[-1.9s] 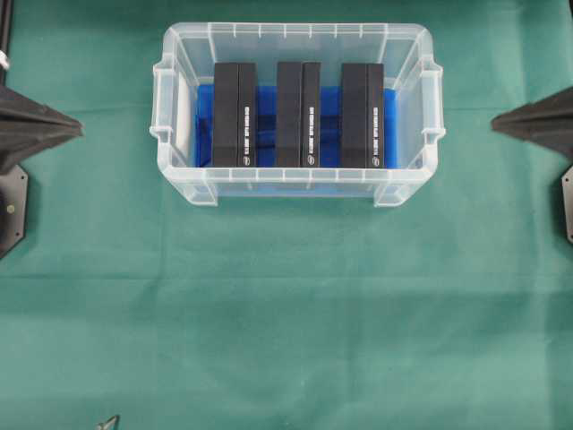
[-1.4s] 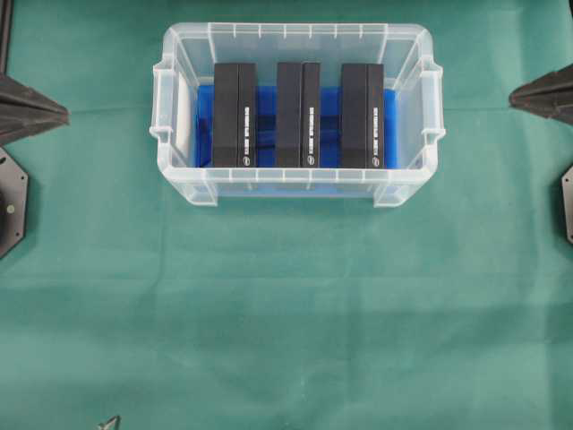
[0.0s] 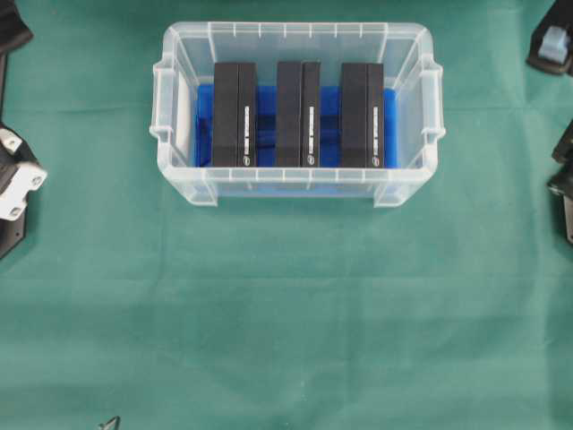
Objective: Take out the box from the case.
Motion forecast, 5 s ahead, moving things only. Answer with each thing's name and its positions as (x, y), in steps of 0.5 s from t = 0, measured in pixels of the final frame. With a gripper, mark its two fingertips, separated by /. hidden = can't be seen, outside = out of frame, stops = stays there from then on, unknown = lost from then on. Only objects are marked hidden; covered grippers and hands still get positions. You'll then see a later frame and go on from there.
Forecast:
robot's left gripper: (38, 174)/(42, 179) (17, 173)/(24, 175) (21, 137)/(28, 139) (16, 95)/(23, 96) (14, 93)/(29, 94) outside/(52, 100) stops
robot's right gripper: (568, 164)/(570, 161) (564, 158)/(568, 158) (563, 130)/(567, 129) outside (562, 75)/(566, 74) (545, 81)/(560, 78) (520, 80)/outside (516, 78)/outside (456, 79)/(526, 80) (366, 76)/(435, 74) (287, 73)/(356, 72)

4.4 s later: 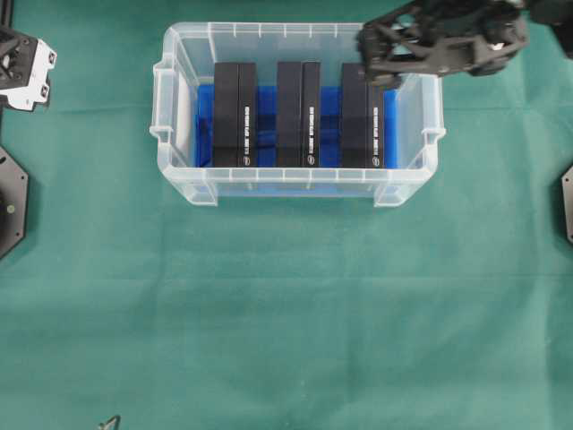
robot's right gripper: (381, 76)/(450, 74) (299, 74)/(368, 73) (261, 81)/(330, 80) (259, 83)/(328, 82) (259, 83)/(328, 82) (257, 88)/(325, 86) (255, 96)/(321, 93) (264, 105)/(327, 103) (265, 109)/(326, 107) (262, 116)/(321, 117) (276, 119)/(319, 121)

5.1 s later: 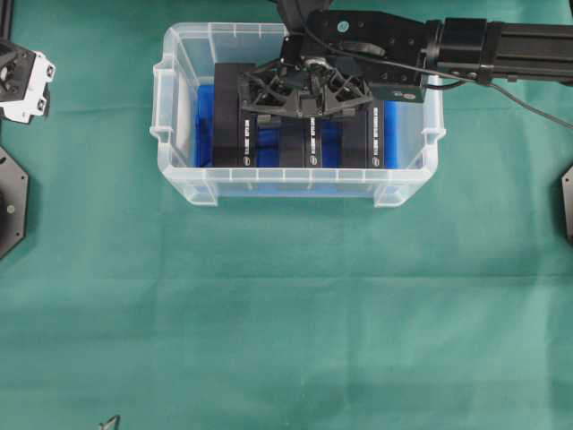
black camera box: (300, 117) (296, 112) (293, 106) (295, 87) (300, 73) (303, 66) (304, 64) (305, 65) (306, 66) (308, 67) (310, 115)
robot's right gripper: (277, 119)/(319, 121) (273, 117)/(317, 118) (266, 102)/(313, 103) (266, 79)/(318, 82) (271, 62)/(326, 65) (274, 53)/(331, 56) (274, 52)/(332, 56) (274, 52)/(332, 55) (274, 52)/(332, 55) (278, 53)/(336, 57) (278, 99)/(337, 99)

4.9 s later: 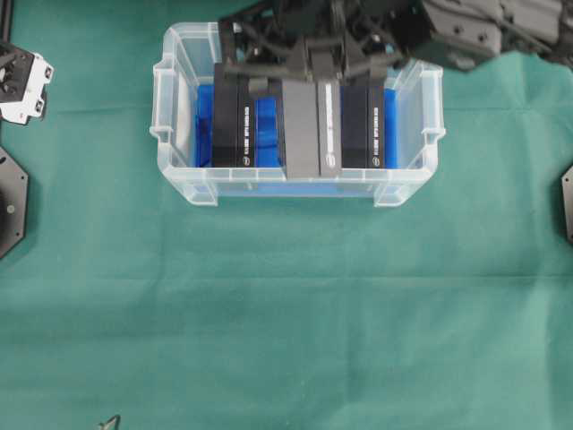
black camera box: (310, 99) (312, 190) (319, 266) (324, 283) (325, 287) (320, 291) (316, 301) (315, 308) (317, 313) (312, 296) (312, 296)
robot's right gripper: (277, 86)/(336, 87) (276, 173)/(336, 173) (285, 244)/(347, 245) (291, 270)/(354, 270) (291, 268)/(354, 268) (284, 273)/(345, 273) (277, 288)/(332, 287) (283, 301)/(333, 301) (296, 306)/(344, 305) (285, 303)/(349, 302) (287, 302)/(351, 301)

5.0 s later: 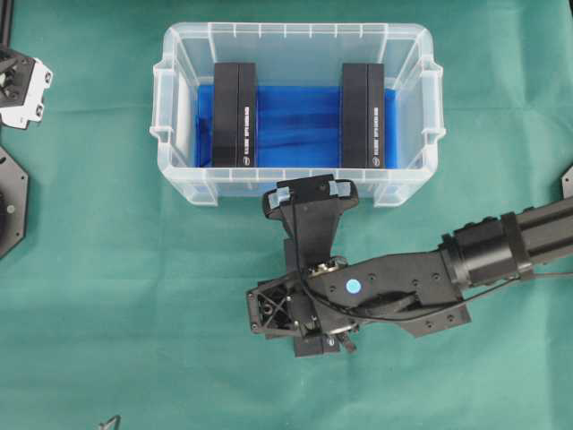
robot's left gripper: outside/(45, 117) outside/(46, 117) outside/(46, 117) outside/(46, 118) outside/(46, 122) outside/(49, 122) outside/(50, 121) outside/(60, 121) (68, 95)/(132, 105) (161, 75)/(225, 85) (203, 76)/(267, 86)
robot's right gripper: (287, 302)/(351, 301) (294, 279)/(366, 277) (308, 263)/(384, 260) (364, 266)/(443, 260) (476, 256)/(557, 255) (509, 197)/outside (515, 97)/outside (526, 89)/outside (518, 86)/outside (514, 84)/outside (509, 84)/outside

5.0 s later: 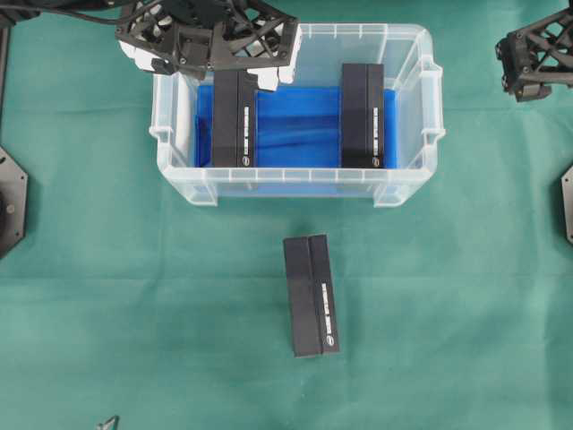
robot's left gripper: (203, 76)/(267, 86) (204, 78)/(268, 88) (204, 78)/(268, 88) (204, 79)/(268, 89) (205, 96)/(266, 104) (209, 108)/(267, 115) (215, 116)/(271, 120) (212, 122)/(266, 126) (217, 128)/(269, 131) stops
robot's right gripper: (509, 84)/outside (508, 84)/outside (508, 84)/outside (508, 84)/outside (507, 83)/outside (502, 84)/outside (497, 88)/(568, 86) (493, 87)/(563, 86) (489, 87)/(558, 84) stops

